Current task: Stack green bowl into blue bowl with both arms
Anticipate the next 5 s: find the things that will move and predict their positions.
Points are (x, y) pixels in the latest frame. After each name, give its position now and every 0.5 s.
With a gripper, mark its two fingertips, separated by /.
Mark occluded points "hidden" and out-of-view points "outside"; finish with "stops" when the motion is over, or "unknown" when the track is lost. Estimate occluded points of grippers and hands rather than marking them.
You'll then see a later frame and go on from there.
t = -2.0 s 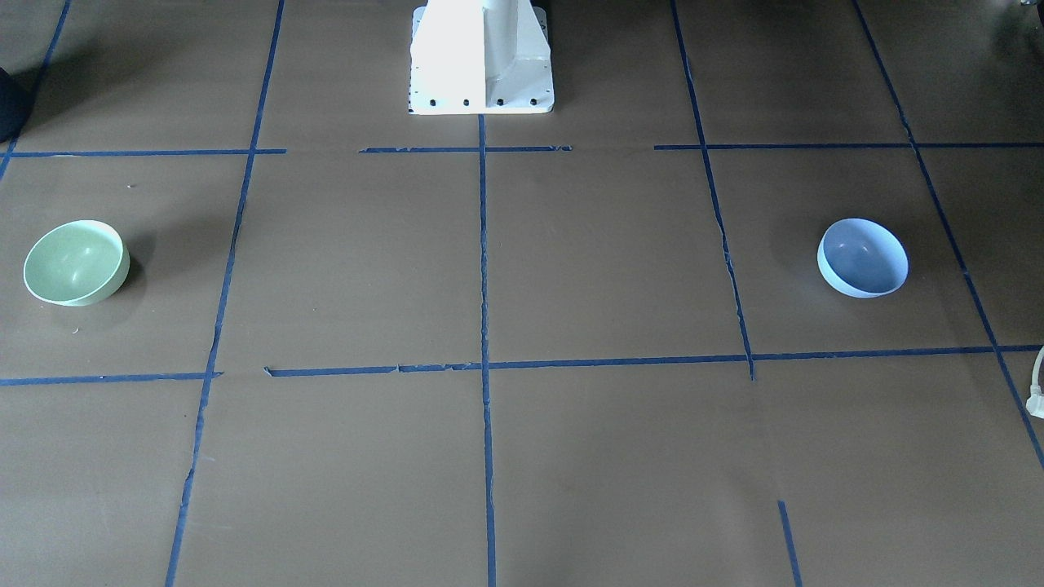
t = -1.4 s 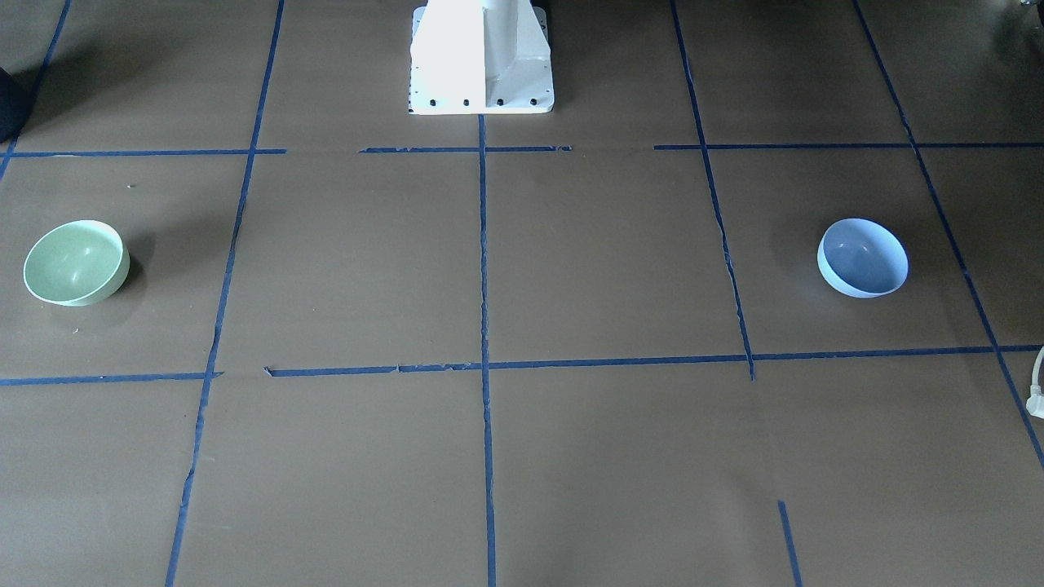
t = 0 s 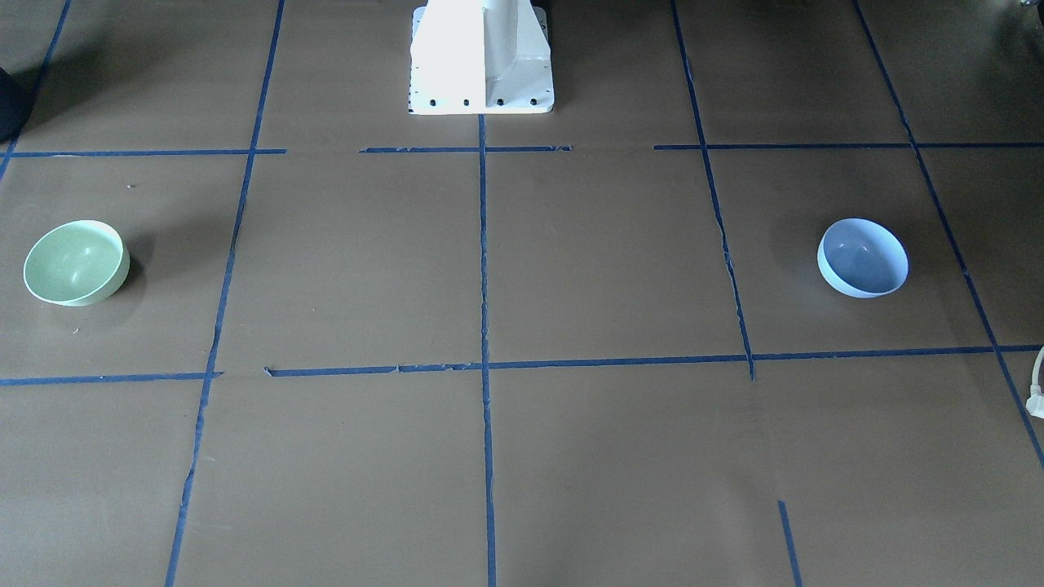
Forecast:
blue bowl: (863, 258) (863, 258) (863, 258) (862, 258) (862, 258) (844, 256) (756, 264) (668, 272) (571, 263) (507, 247) (494, 241)
robot's left gripper: outside/(1037, 211) (1000, 227)/(952, 221) (930, 249)/(888, 249) (910, 253)/(871, 253) (898, 256)/(868, 256) (873, 254)/(871, 254) (837, 257)/(834, 257) (720, 271)/(718, 272) (583, 260)/(580, 261) (528, 235)/(525, 235) (523, 228)/(515, 230)

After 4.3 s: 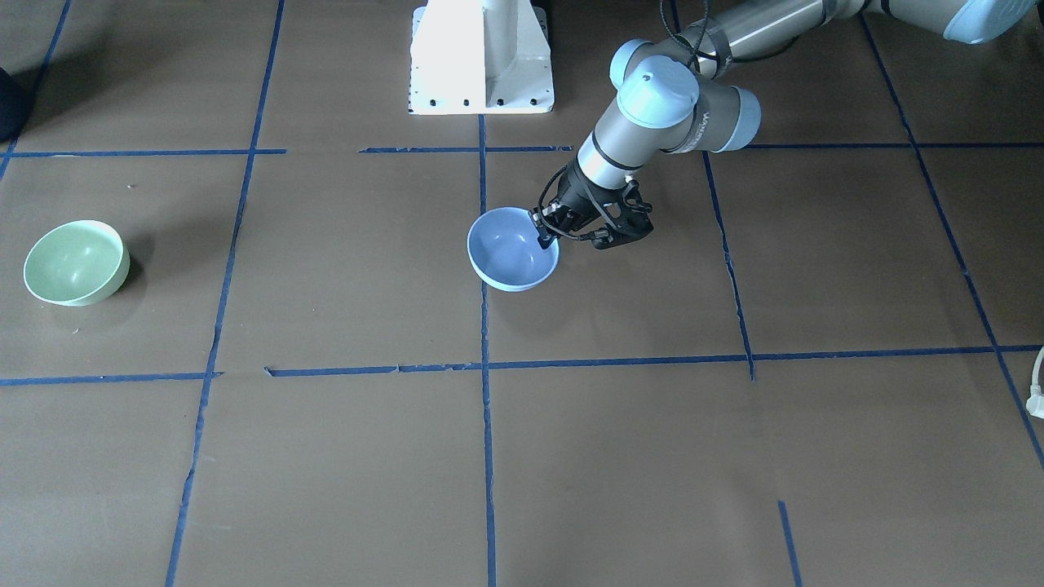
blue bowl: (512, 249) (499, 244) (486, 238) stops
green bowl: (77, 263) (77, 263) (77, 263) (77, 263) (77, 263) (77, 263) (82, 259) (102, 249) (122, 238) (209, 233) (319, 223)
robot's left gripper: (543, 244)/(541, 245) (521, 229)/(517, 230) (540, 229)/(513, 234) (609, 227)/(565, 241) (662, 211)/(618, 223) (726, 211)/(682, 217) (733, 206)/(689, 212) (732, 206)/(688, 211) (778, 218)/(729, 214) (850, 240)/(798, 242) (968, 254)/(905, 255)
robot's right gripper: outside outside outside outside outside (58, 261)/(10, 264) (80, 261)/(37, 265) (70, 264)/(63, 264) (101, 249)/(98, 250) (179, 248)/(177, 248) (282, 247)/(280, 248)

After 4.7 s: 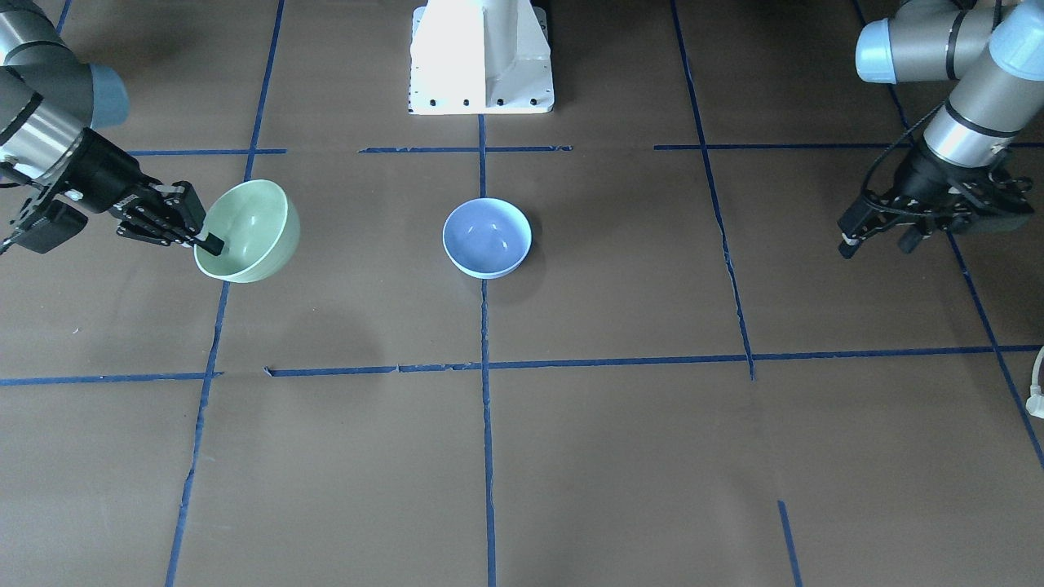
green bowl: (246, 232) (374, 216) (467, 206) (476, 207) (485, 208) (492, 216) (489, 222) (486, 229) stops
robot's left gripper: (895, 249)/(841, 254) (1012, 250)/(944, 248) (1041, 247)/(970, 243) (1042, 248)/(971, 244) (1042, 248)/(971, 244) (1042, 249)/(971, 244) (1042, 249)/(971, 245) outside/(982, 240) outside outside outside
robot's right gripper: (222, 248)/(220, 248) (340, 241)/(338, 242) (448, 215)/(445, 216) (458, 208)/(456, 209) (456, 214)/(454, 215) (462, 216)/(449, 219) (474, 208)/(424, 222) (429, 229)/(374, 240) (275, 266)/(208, 283) (55, 267)/outside outside

